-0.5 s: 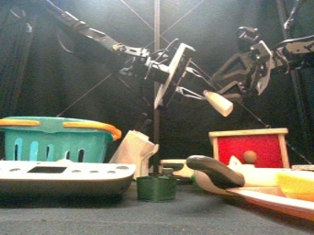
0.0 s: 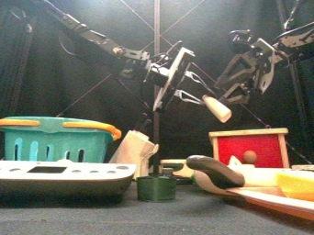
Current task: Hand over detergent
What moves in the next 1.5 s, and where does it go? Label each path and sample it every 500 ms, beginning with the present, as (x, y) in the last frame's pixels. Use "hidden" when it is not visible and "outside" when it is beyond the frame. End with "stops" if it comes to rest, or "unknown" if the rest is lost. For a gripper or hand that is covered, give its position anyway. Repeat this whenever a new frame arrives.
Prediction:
small cream detergent bottle: (217, 108) (223, 110) stops
robot's left gripper: (199, 94) (206, 93) stops
robot's right gripper: (227, 88) (223, 96) (224, 100) (224, 100)

